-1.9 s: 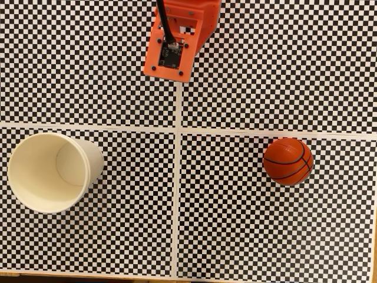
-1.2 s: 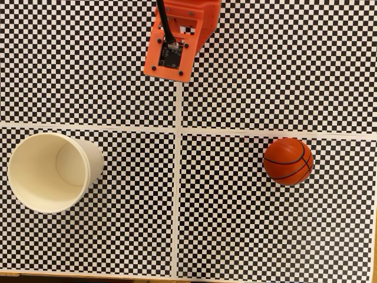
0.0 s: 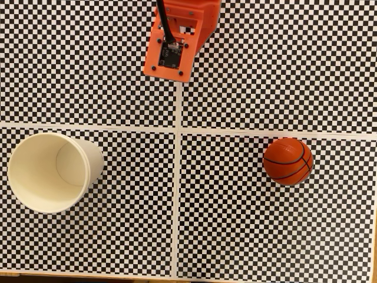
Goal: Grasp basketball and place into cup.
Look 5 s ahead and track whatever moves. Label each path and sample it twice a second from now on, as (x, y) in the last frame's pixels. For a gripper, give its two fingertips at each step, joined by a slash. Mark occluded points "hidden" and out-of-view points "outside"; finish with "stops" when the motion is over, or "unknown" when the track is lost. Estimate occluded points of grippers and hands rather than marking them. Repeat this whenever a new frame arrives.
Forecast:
orange robot gripper: (180, 53)/(191, 55) (180, 53)/(191, 55) (180, 53)/(191, 55) (182, 55)/(192, 56) (185, 53)/(196, 53) (192, 76)/(210, 72) (226, 117)/(243, 111) (255, 144)/(272, 137) (277, 160)/(294, 154) (281, 155)/(297, 149) (282, 157)/(299, 151)

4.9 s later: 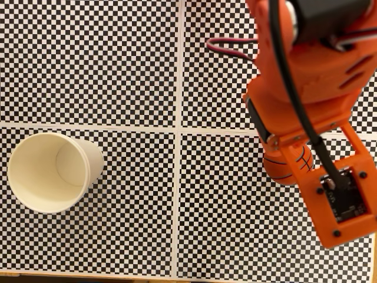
orange robot gripper: (282, 156)/(297, 150) (284, 162)/(303, 154) (265, 170)/(306, 157) (231, 172)/(307, 155) (229, 163)/(312, 153) (232, 162)/(317, 154) (235, 166)/(319, 157) (238, 168)/(319, 158) (240, 169)/(318, 159) (241, 169)/(317, 161) (251, 165)/(316, 161)

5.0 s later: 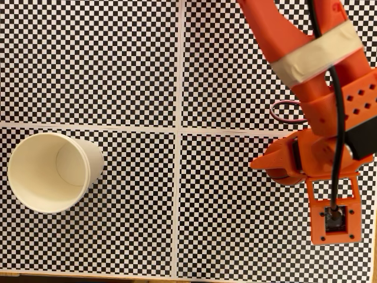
small orange basketball: (288, 162) (295, 163) (239, 184) (182, 199) (123, 183) (77, 181) (34, 182) (0, 184) (9, 183) (17, 182) (25, 178)
orange robot gripper: (251, 165)/(316, 161) (271, 165)/(313, 163) (213, 185)/(261, 184) (155, 197)/(207, 198) (94, 179)/(149, 188) (56, 174)/(99, 188) (25, 173)/(50, 190) (0, 173)/(12, 193) (0, 171)/(28, 192) (0, 168)/(43, 190) (0, 164)/(50, 186)

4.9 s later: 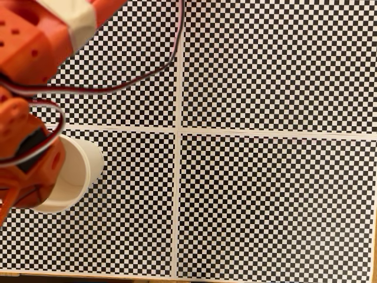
small orange basketball: (25, 178) (26, 176) (26, 177) (25, 179) (51, 174) (62, 167) (64, 165) hidden (64, 165) stops
orange robot gripper: (0, 164)/(50, 186) (0, 162)/(52, 185) (0, 162)/(52, 186) (0, 165)/(53, 190) (8, 166)/(61, 191) (10, 164)/(62, 189) (16, 171)/(68, 194) (35, 188)/(86, 205) (29, 193)/(61, 202) (56, 163)/(91, 168) (86, 110)/(119, 114)

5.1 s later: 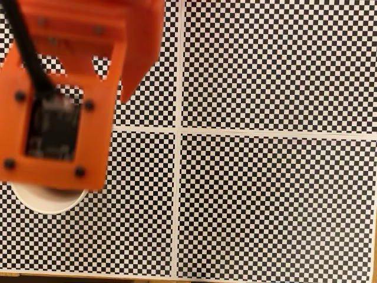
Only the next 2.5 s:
orange robot gripper: (91, 98)/(124, 103) (113, 45)/(143, 50) (114, 93)/(137, 96) (132, 102)/(152, 103) (154, 100)/(171, 100) (167, 98)/(183, 98)

